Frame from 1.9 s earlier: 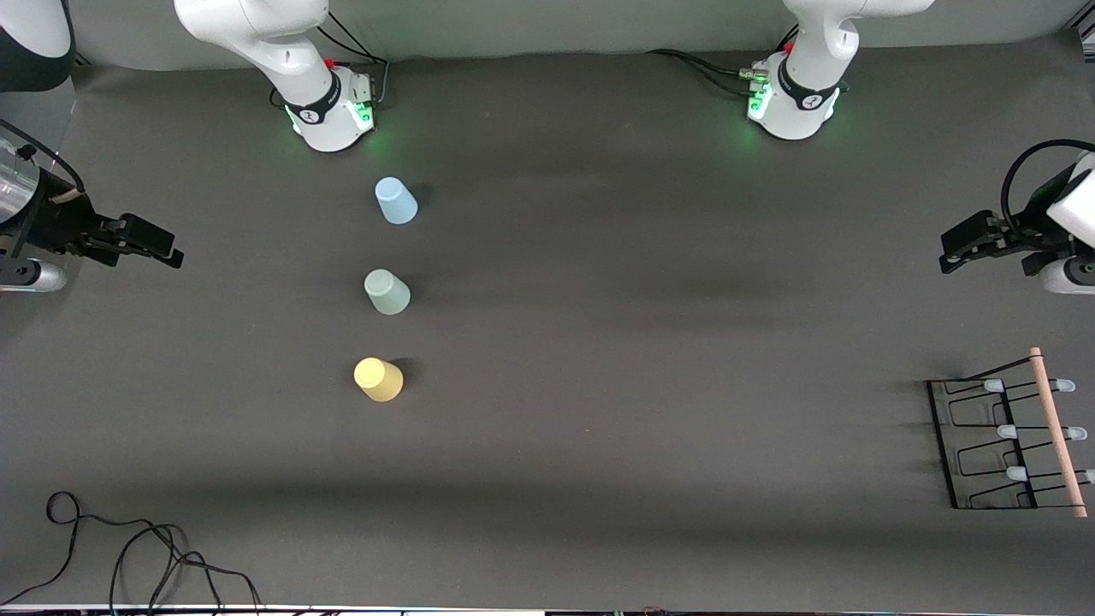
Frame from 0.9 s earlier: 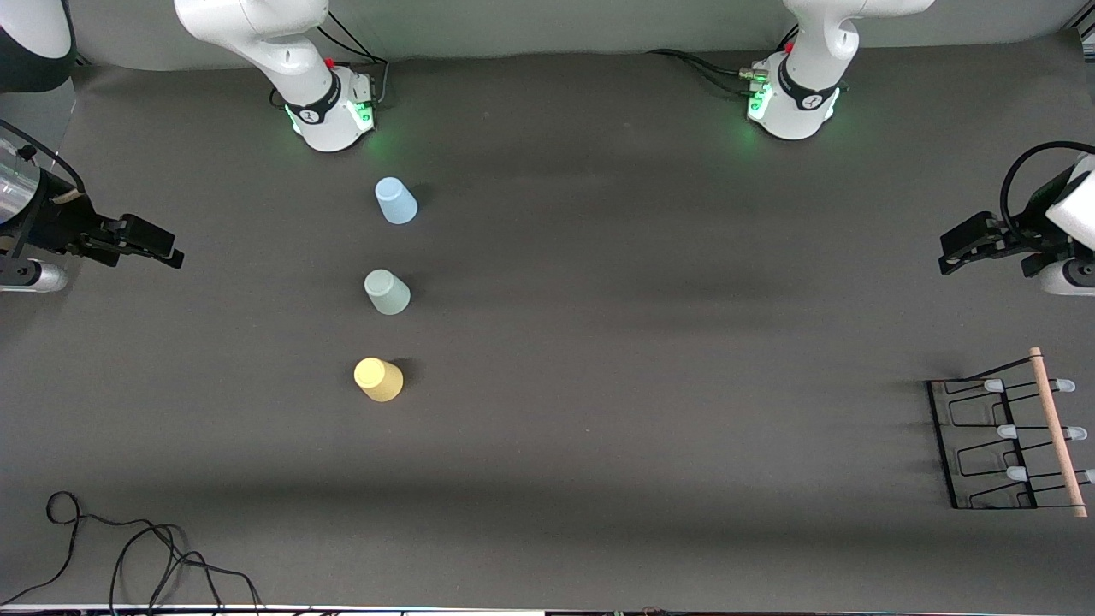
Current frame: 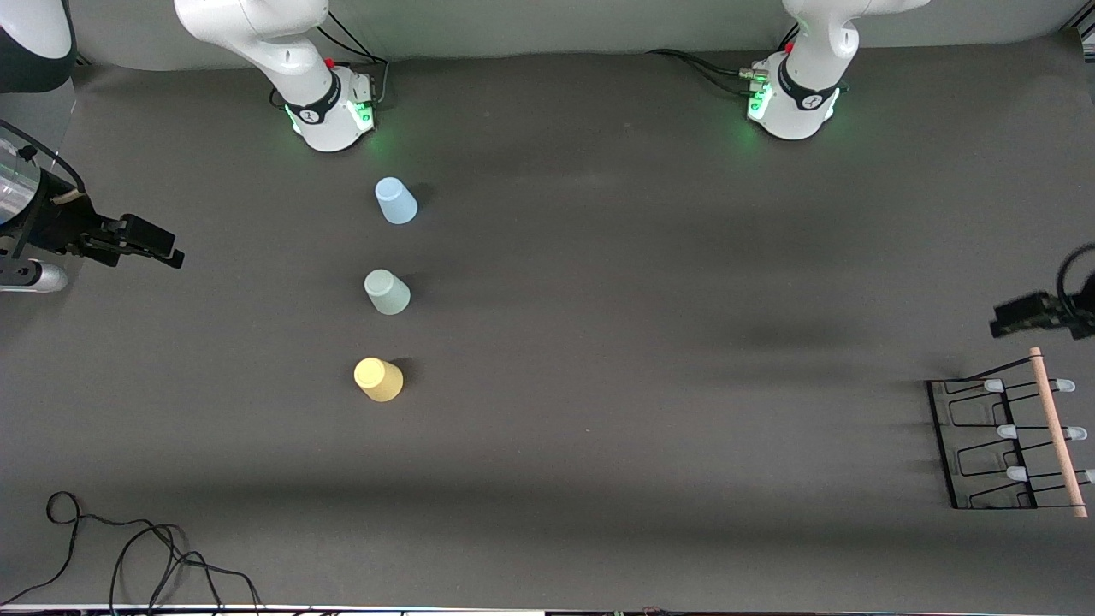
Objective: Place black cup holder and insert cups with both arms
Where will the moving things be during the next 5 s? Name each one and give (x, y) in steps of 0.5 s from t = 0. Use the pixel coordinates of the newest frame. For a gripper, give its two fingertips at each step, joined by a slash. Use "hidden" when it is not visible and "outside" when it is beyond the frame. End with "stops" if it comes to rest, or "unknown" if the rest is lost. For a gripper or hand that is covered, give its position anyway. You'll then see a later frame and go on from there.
black wire cup holder with wooden handle: (1009, 438) (1009, 438) (1009, 438) (1006, 433) (982, 420) (887, 387) (792, 321) (642, 298) (598, 299) (568, 303) (569, 306)
robot's left gripper: (998, 331)/(1072, 332) (1048, 390)/outside (1028, 423)/(1081, 424) (1042, 424)/(1052, 424) (1029, 415)/(1039, 415) (925, 377)/(936, 377) (767, 298)/(777, 298) (627, 268)/(636, 267) (590, 270)/(599, 270) (563, 275)/(571, 274) (564, 280)/(572, 280)

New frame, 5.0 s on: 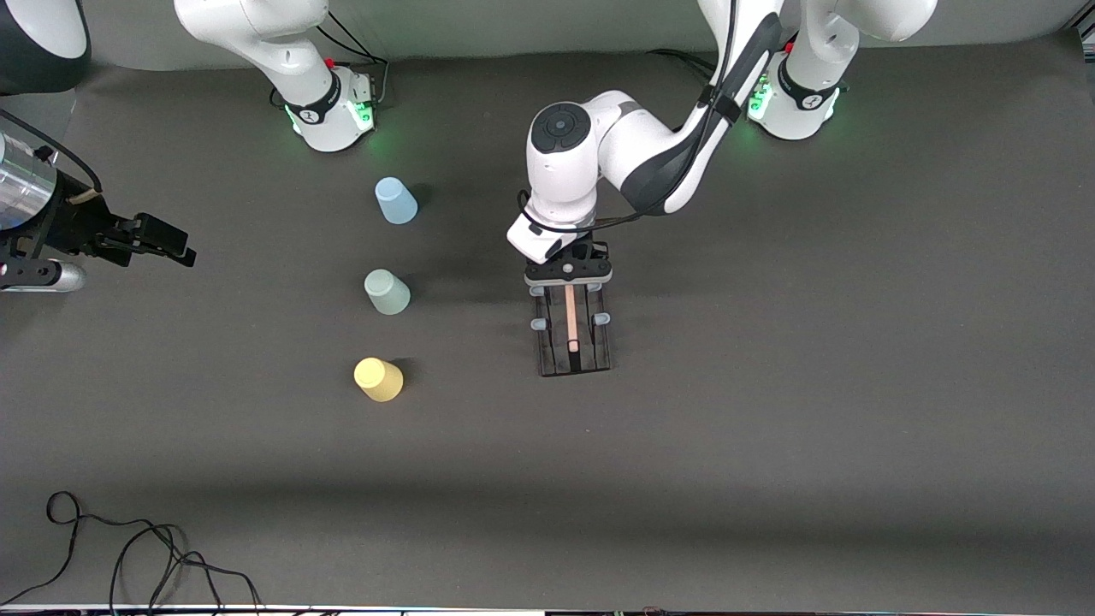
pale green cup: (387, 291) (387, 291) (387, 291) (387, 291) (387, 291) (387, 291) (387, 291) (390, 292) (392, 296) (387, 281) (443, 268)
robot's left gripper: (564, 280)/(572, 280) (563, 282)/(574, 282) (552, 291)/(599, 288) (653, 299)/(716, 293) (812, 313)/(880, 312) (911, 299)/(984, 304) (943, 269)/(1021, 274) (962, 255)/(1047, 262) (982, 267)/(1065, 270) (988, 287)/(1066, 288) (964, 290)/(1041, 294)
robot's right gripper: (132, 260)/(191, 260) (132, 260)/(191, 260) (132, 260)/(191, 260) (191, 251)/(248, 256) (271, 265)/(324, 270) (323, 258)/(369, 265) (351, 274)/(393, 282) (368, 284)/(408, 292) (375, 289)/(404, 294) (368, 273)/(398, 281) (424, 251)/(456, 263)

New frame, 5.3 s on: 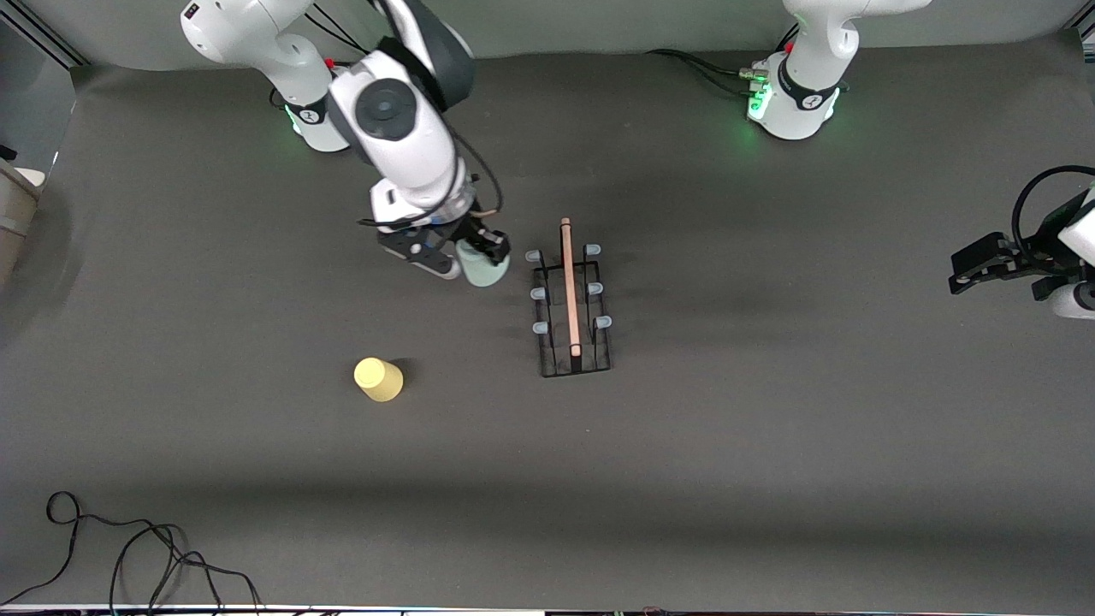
pale green cup: (481, 260) (519, 259) (532, 263) stops
yellow cup: (378, 378) (378, 378) (378, 378) (378, 378) (378, 378) (378, 378) (378, 378) (378, 378) (380, 380) (389, 377) (403, 369)
robot's right gripper: (463, 246)/(494, 261) (511, 245)/(541, 260) (516, 247)/(546, 262) (513, 248)/(554, 269) (495, 248)/(539, 270) (388, 285)/(439, 300) (324, 346)/(374, 357) (347, 373)/(391, 382) (352, 377)/(394, 386) (364, 380)/(396, 386) (374, 368)/(408, 376)

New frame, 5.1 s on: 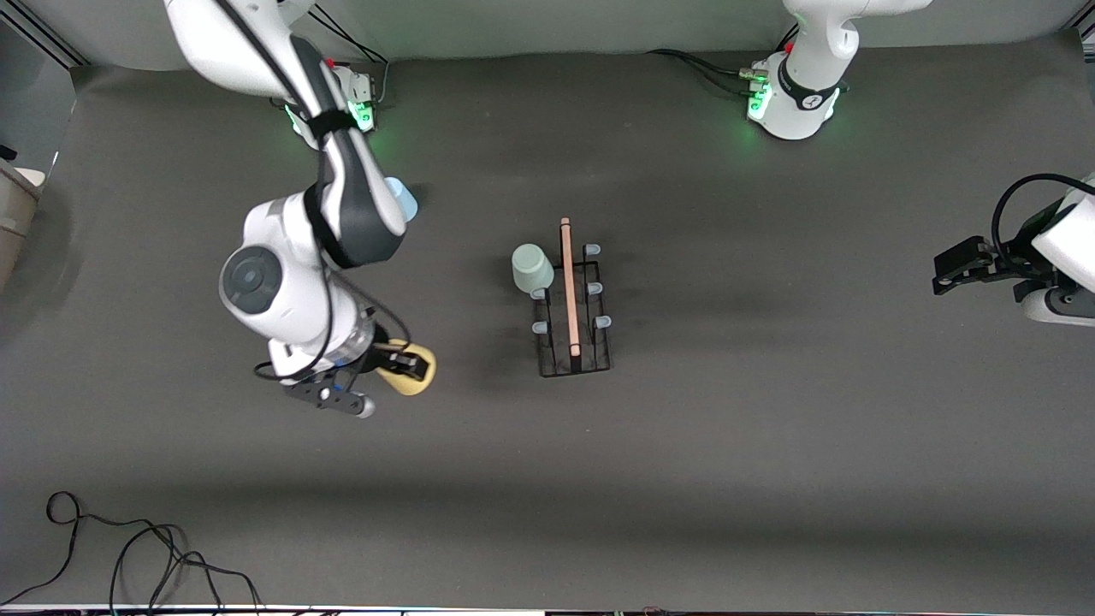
yellow cup: (405, 368) (492, 338) (535, 332) stops
robot's right gripper: (386, 366)/(421, 375) (473, 332)/(508, 346) (516, 325)/(550, 338) (522, 335)/(554, 348) (516, 334)/(558, 352) (494, 316)/(542, 334) (345, 240)/(405, 249) (210, 204)/(277, 204) (174, 234)/(236, 234) (180, 243)/(242, 242) (173, 247)/(234, 247)

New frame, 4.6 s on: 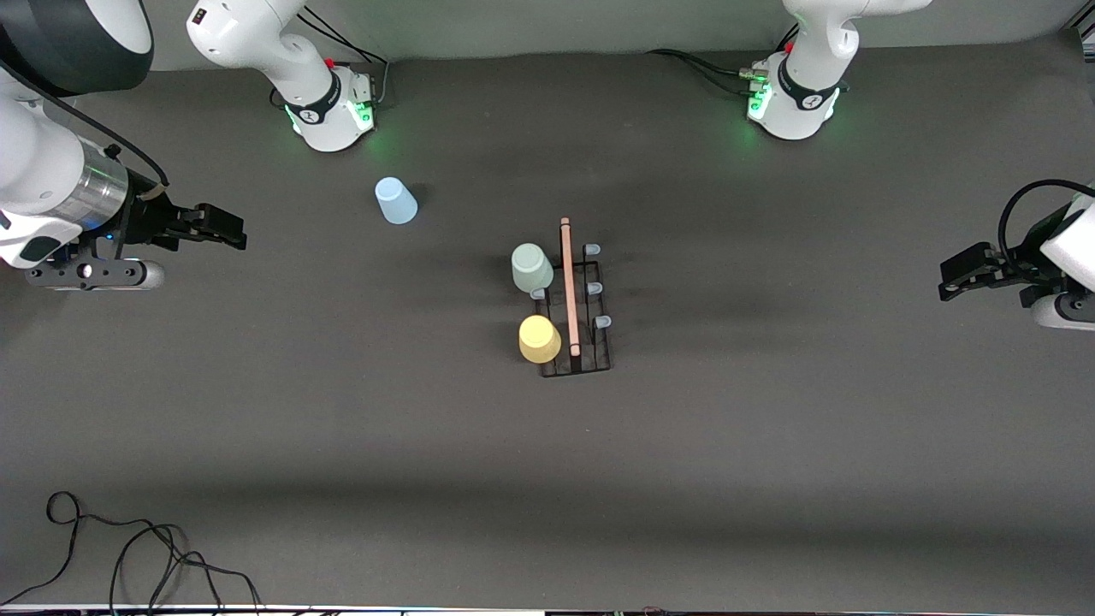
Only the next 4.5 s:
robot's right gripper: (180, 243)/(242, 243) (173, 247)/(234, 247) (162, 247)/(222, 247) (152, 255)/(213, 255) (141, 267)/(204, 268) (150, 265)/(212, 265) (143, 265)/(206, 266) stops

